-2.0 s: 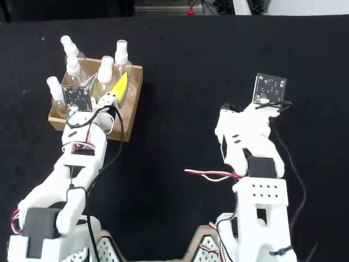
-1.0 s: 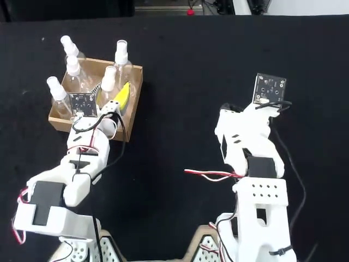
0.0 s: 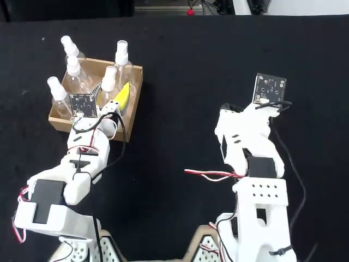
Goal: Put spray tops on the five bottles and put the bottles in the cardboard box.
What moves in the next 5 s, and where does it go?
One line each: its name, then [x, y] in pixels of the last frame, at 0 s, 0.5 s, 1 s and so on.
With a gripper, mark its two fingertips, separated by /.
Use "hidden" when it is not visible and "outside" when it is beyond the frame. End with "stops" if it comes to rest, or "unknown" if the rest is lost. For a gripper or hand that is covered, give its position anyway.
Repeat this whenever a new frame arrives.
clear spray bottle: [110, 93] [111, 97] [112, 102] stops
left gripper: [101, 82]/[129, 82] [100, 85]/[130, 86] [99, 88]/[130, 89] [93, 94]/[126, 95] [79, 103]/[113, 102] [84, 141]/[112, 136] [66, 154]/[88, 149] [61, 155]/[81, 151] stops
right gripper: [225, 104]/[229, 104] [225, 104]/[229, 104] [225, 104]/[229, 104] [225, 104]/[229, 103] [225, 103]/[229, 103] [226, 94]/[231, 94] [228, 104]/[232, 104] [228, 126]/[232, 126] [228, 149]/[232, 149] [228, 172]/[232, 172] [228, 177]/[232, 177]

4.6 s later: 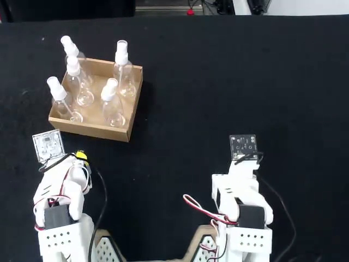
left gripper: [61, 155]/[81, 151] [61, 155]/[81, 151] [61, 155]/[81, 151] [75, 174]/[92, 172] [81, 177]/[92, 176] [83, 177]/[87, 177] stops

